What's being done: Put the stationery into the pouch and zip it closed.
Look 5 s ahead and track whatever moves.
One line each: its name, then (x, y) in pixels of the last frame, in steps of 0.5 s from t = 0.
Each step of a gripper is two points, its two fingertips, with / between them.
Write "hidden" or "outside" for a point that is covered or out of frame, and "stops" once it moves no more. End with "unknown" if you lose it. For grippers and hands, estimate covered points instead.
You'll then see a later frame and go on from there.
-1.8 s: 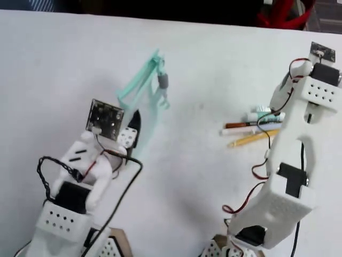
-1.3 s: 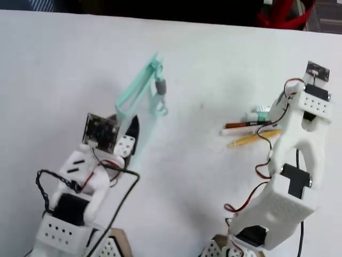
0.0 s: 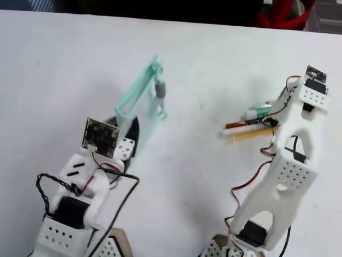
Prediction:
yellow pen: (259, 134) (259, 134) (261, 138) (269, 147) (255, 114) (237, 73) (171, 48) (140, 49) (136, 74) (130, 92) hidden
left gripper: (118, 115)/(136, 116) (118, 114)/(137, 115) (118, 114)/(137, 115) (118, 114)/(137, 115) (121, 118)/(141, 119) (125, 122)/(145, 124) (126, 124)/(146, 126) (126, 124)/(146, 126) (124, 123)/(144, 125) stops
right gripper: (273, 125)/(282, 137) (273, 125)/(281, 137) (273, 127)/(279, 135) (279, 134)/(284, 140) (262, 96)/(271, 100) (241, 50)/(254, 52) (168, 26)/(182, 25) (134, 25)/(146, 23) (131, 53)/(143, 50) (126, 74)/(137, 70) (126, 75)/(158, 69)

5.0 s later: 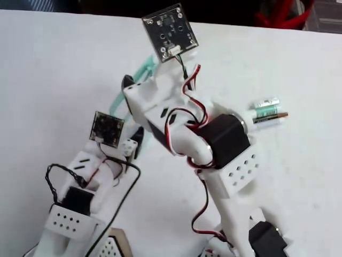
small pale blue eraser: (266, 103) hidden hidden hidden hidden (266, 103) hidden hidden hidden (206, 42) (161, 60)
green and white glue stick: (263, 112) hidden hidden hidden hidden (262, 112) (258, 113) (253, 114) (253, 114) hidden hidden
left gripper: (123, 123)/(143, 125) (123, 123)/(143, 125) (123, 123)/(143, 125) (123, 123)/(143, 125) (124, 123)/(144, 125) (126, 124)/(146, 126) (126, 124)/(146, 126) (126, 124)/(146, 126) (126, 124)/(147, 127) stops
right gripper: (126, 75)/(158, 69) (169, 82)/(198, 82) (212, 90)/(238, 95) (245, 95)/(267, 103) (258, 97)/(277, 106) (263, 98)/(277, 109) (262, 99)/(272, 108) (264, 91)/(273, 99) (251, 64)/(261, 67) (202, 48)/(215, 46) (155, 63)/(168, 59)

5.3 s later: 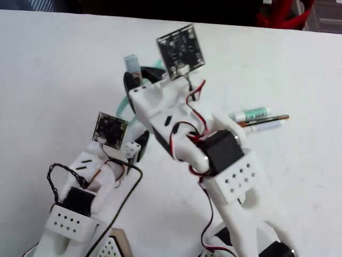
small pale blue eraser: (134, 71) (137, 77) (141, 82) (149, 82) hidden hidden hidden hidden hidden hidden hidden
right gripper: (127, 72)/(141, 67) (130, 79)/(143, 74) (133, 83)/(149, 76) (138, 83)/(160, 72) (155, 82)/(168, 77) (195, 92)/(210, 92) (235, 101)/(252, 108) (258, 107)/(275, 118) (256, 108)/(271, 120) (257, 107)/(268, 117) (259, 104)/(270, 112)

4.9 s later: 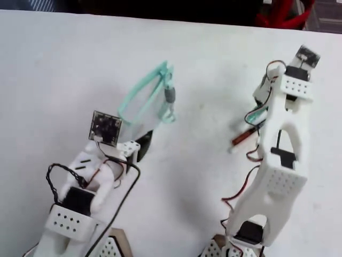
teal-edged mesh zipper pouch: (144, 108) (144, 108) (144, 108) (144, 108) (144, 108) (144, 108) (144, 108) (146, 109) (150, 110) stops
green and white glue stick: (255, 116) (242, 108) (233, 101) (235, 101) (235, 101) hidden hidden hidden (185, 82) (174, 77) (155, 68)
left gripper: (121, 125)/(153, 130) (121, 125)/(153, 130) (121, 125)/(153, 130) (121, 125)/(153, 130) (121, 125)/(153, 130) (121, 125)/(153, 130) (121, 125)/(153, 130) (122, 127)/(153, 133) (123, 130)/(155, 137) stops
right gripper: (258, 105)/(269, 114) (263, 96)/(274, 103) (263, 89)/(275, 94) (241, 92)/(260, 93) (231, 93)/(249, 92) (230, 95)/(244, 94) (236, 88)/(248, 87) (216, 81)/(230, 78) (178, 76)/(196, 68) (153, 67)/(171, 58) (136, 55)/(153, 49)

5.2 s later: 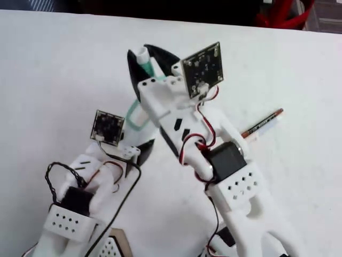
teal-edged mesh zipper pouch: (151, 111) (152, 113) (152, 115) (152, 116) (146, 113) (125, 103) (105, 97) stops
yellow pen: (147, 111) (149, 113) (151, 114) (154, 114) (156, 113) hidden (123, 106) (119, 109) stops
green and white glue stick: (148, 65) (149, 80) (150, 96) hidden hidden hidden (103, 101) (97, 99) stops
left gripper: (124, 132)/(155, 139) (124, 131)/(155, 139) (123, 131)/(154, 139) (122, 130)/(152, 137) (115, 127)/(146, 132) (104, 121)/(136, 123) (95, 115)/(123, 117) (71, 106)/(95, 105) (55, 90)/(74, 87) (48, 85)/(64, 82) (50, 88)/(62, 83)
right gripper: (130, 50)/(145, 45) (133, 68)/(147, 61) (135, 85)/(149, 78) (143, 92)/(161, 81) (188, 87)/(211, 82) (244, 95)/(265, 101) (234, 119)/(253, 124) (230, 122)/(249, 126) (230, 122)/(249, 126) (230, 122)/(249, 126) (223, 125)/(242, 127)

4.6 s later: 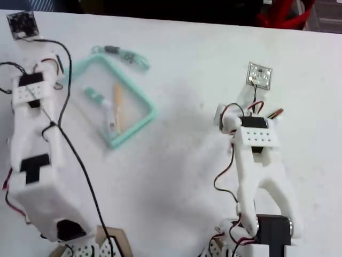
teal-edged mesh zipper pouch: (104, 99) (105, 99) (114, 101) (119, 106) (124, 132) (126, 148) (129, 152) (134, 158) (137, 164) (141, 170) (143, 175)
yellow pen: (119, 109) (119, 109) (125, 110) (127, 116) (133, 145) (136, 163) (139, 167) (145, 173) (150, 179) (155, 184) (159, 189)
small pale blue eraser: (111, 124) (111, 124) (116, 126) (116, 131) (117, 159) (117, 177) (122, 182) (130, 190) (138, 197) (145, 204) (151, 209)
green and white glue stick: (98, 97) (96, 100) (100, 104) (106, 106) (117, 127) (123, 140) (123, 146) (121, 155) (127, 162) (133, 168) (137, 174)
left gripper: (46, 86)/(63, 82) (51, 89)/(62, 84) (64, 88)/(72, 85) (84, 86)/(91, 85) (103, 94)/(110, 96) (89, 91)/(99, 97) (82, 96)/(92, 103) (94, 113)/(99, 119) (100, 115)/(108, 128) (107, 117)/(116, 136) (113, 121)/(122, 144)
right gripper: (230, 122)/(249, 126) (221, 125)/(240, 127) (221, 125)/(240, 127) (219, 126)/(238, 127) stops

